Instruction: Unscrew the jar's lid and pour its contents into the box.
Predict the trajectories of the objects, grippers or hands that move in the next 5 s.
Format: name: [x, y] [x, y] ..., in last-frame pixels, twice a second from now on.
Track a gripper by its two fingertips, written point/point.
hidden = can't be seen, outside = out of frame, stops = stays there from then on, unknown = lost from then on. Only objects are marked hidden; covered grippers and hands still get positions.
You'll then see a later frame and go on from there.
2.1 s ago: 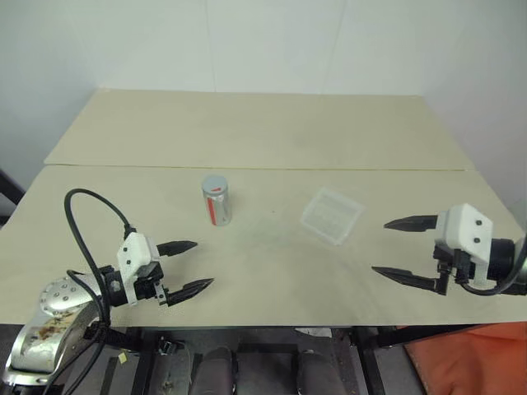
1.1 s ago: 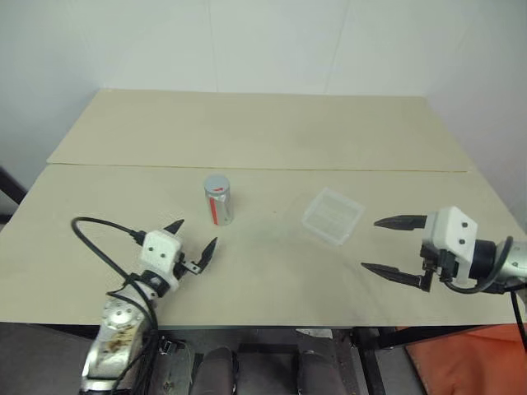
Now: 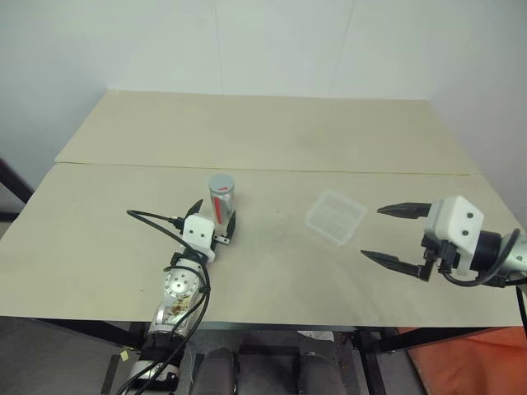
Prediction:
silver jar with red stripe: [223, 202] [223, 201] [223, 201] [242, 200] [263, 202] [268, 204] [268, 204] [269, 204] [271, 210] [274, 221] [279, 229]
gray round lid: [221, 184] [221, 183] [222, 183] [243, 182] [264, 184] [270, 186] [271, 185] [271, 186] [273, 194] [276, 205] [282, 212]
left gripper: [203, 198]/[235, 210] [207, 195]/[235, 201] [212, 193]/[235, 195] [231, 194]/[256, 198] [252, 196]/[275, 205] [259, 196]/[280, 207] [259, 196]/[280, 207] [259, 197]/[280, 208] [260, 203]/[282, 216] [263, 211]/[287, 228] [268, 217]/[293, 235]
right gripper: [376, 211]/[361, 251] [378, 213]/[361, 252] [379, 214]/[361, 253] [341, 197]/[318, 232] [299, 171]/[269, 197] [285, 164]/[254, 184] [281, 169]/[252, 186] [277, 174]/[252, 189] [274, 180]/[255, 200] [269, 190]/[262, 218] [268, 199]/[274, 230]

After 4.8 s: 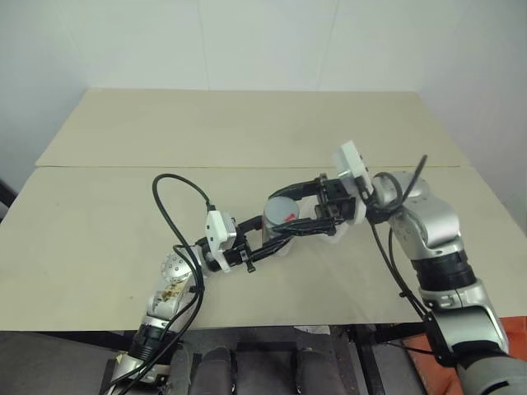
silver jar with red stripe: [278, 229] [280, 230] [277, 224] [273, 209] [273, 201] [273, 200] [273, 199] [276, 207] [281, 220] stops
gray round lid: [281, 211] [283, 214] [279, 207] [275, 193] [276, 184] [276, 183] [277, 181] [279, 190] [285, 204] stops
left gripper: [268, 216]/[292, 235] [269, 218]/[294, 236] [266, 214]/[291, 230] [262, 200]/[287, 210] [262, 193]/[283, 206] [262, 192]/[283, 205] [262, 191]/[283, 204] [265, 199]/[287, 214] [271, 209]/[293, 227] stops
right gripper: [268, 197]/[272, 228] [268, 201]/[277, 233] [283, 186]/[284, 225] [302, 172]/[285, 207] [297, 164]/[265, 185] [291, 165]/[256, 183] [283, 168]/[256, 182] [281, 176]/[259, 195] [276, 189]/[271, 218] [270, 194]/[277, 224] [281, 189]/[280, 223]

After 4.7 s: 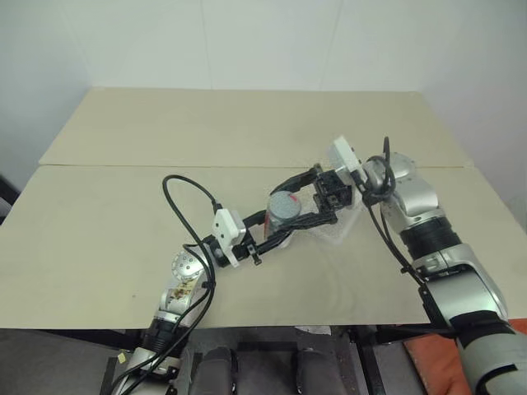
silver jar with red stripe: [281, 222] [281, 217] [281, 213] [281, 211] [280, 211] [280, 211] [278, 210] stops
gray round lid: [284, 206] [285, 201] [285, 197] [286, 194] [285, 194] [284, 194] [282, 194] stops
left gripper: [271, 211]/[295, 228] [271, 207]/[294, 223] [272, 203]/[293, 218] [272, 201]/[293, 217] [271, 201]/[292, 217] [270, 201]/[290, 217] [269, 201]/[288, 217] stops
right gripper: [270, 194]/[278, 228] [288, 186]/[282, 220] [306, 177]/[287, 212] [307, 167]/[279, 199] [304, 168]/[274, 197] [301, 169]/[269, 196] [302, 170]/[270, 197] [305, 167]/[272, 197] [292, 166]/[261, 194] [294, 172]/[264, 197] [302, 180]/[272, 208]

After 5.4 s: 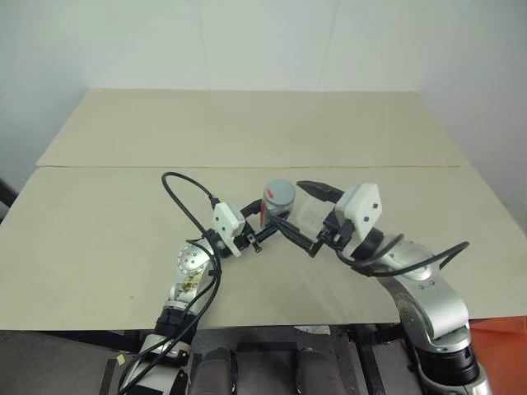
silver jar with red stripe: [276, 209] [277, 209] [278, 209] [278, 211] [278, 213] [279, 216] [282, 235] [287, 239] [287, 248] [271, 226] [280, 208]
gray round lid: [279, 193] [281, 193] [282, 193] [286, 194] [287, 196] [282, 201] [287, 221] [293, 225] [302, 193] [381, 230] [384, 250]
left gripper: [266, 199]/[288, 213] [267, 201]/[288, 216] [268, 202]/[288, 219] [269, 202]/[289, 219] [270, 203]/[290, 221] [268, 208]/[290, 227] [273, 225]/[296, 246] [278, 230]/[301, 251] [278, 238]/[300, 261] [262, 215]/[285, 233] [274, 197]/[291, 211]
right gripper: [296, 183]/[268, 215] [290, 179]/[262, 208] [286, 177]/[258, 202] [287, 180]/[264, 199] [287, 182]/[267, 199] [279, 184]/[263, 210] [276, 205]/[268, 235] [279, 210]/[279, 242] [291, 178]/[287, 207] [382, 219]/[359, 231] [387, 230]/[362, 243]

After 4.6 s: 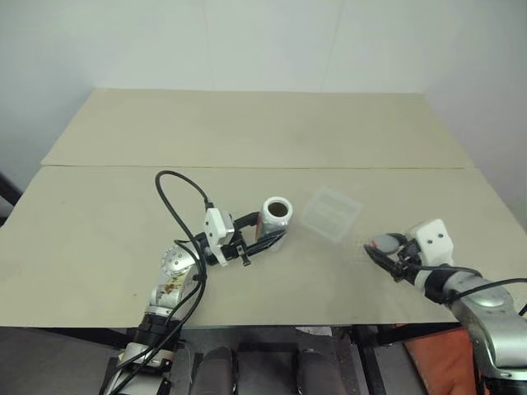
silver jar with red stripe: [273, 224] [282, 204] [291, 184] [303, 169] [322, 170] [332, 170] [311, 153] [231, 179] [209, 197] [206, 202] [203, 204]
gray round lid: [385, 244] [384, 252] [383, 261] [383, 267] [385, 267] [386, 267] [380, 264] [381, 264] [381, 266] [379, 266] [377, 264]
left gripper: [263, 213]/[287, 230] [277, 193]/[292, 206] [290, 172]/[298, 182] [306, 157]/[309, 164] [331, 165]/[336, 168] [340, 168]/[347, 170] [311, 145]/[318, 155] [221, 172]/[244, 176] [198, 191]/[221, 193] [193, 197]/[228, 202] [182, 211]/[217, 218]
right gripper: [386, 234]/[363, 244] [387, 229]/[361, 243] [389, 224]/[360, 242] [390, 221]/[358, 242] [392, 225]/[358, 244] [395, 226]/[359, 244] [391, 228]/[356, 245] [365, 223]/[335, 242] [357, 223]/[329, 244] [359, 221]/[331, 243] [356, 219]/[329, 240]

